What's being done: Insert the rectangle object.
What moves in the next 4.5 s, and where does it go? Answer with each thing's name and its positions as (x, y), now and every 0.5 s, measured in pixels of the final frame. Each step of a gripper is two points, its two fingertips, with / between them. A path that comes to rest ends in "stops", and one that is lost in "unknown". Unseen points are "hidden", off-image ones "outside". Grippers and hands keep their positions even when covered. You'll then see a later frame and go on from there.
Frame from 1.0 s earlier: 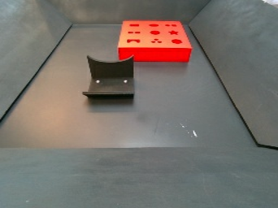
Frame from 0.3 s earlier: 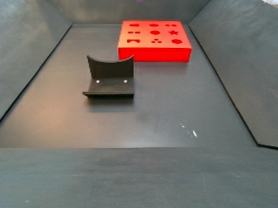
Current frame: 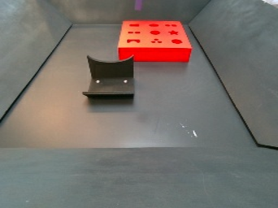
purple rectangular peg: (139, 5) (140, 9) (139, 10) (133, 11) (134, 12) (133, 12) (133, 13) (134, 13) (132, 15) (132, 20)
robot gripper: outside outside outside (135, 2)/(134, 0) (135, 4)/(134, 2) (134, 4)/(133, 2) (133, 6)/(133, 4) (134, 8)/(134, 6) (132, 11)/(132, 9) (132, 18)/(132, 16)

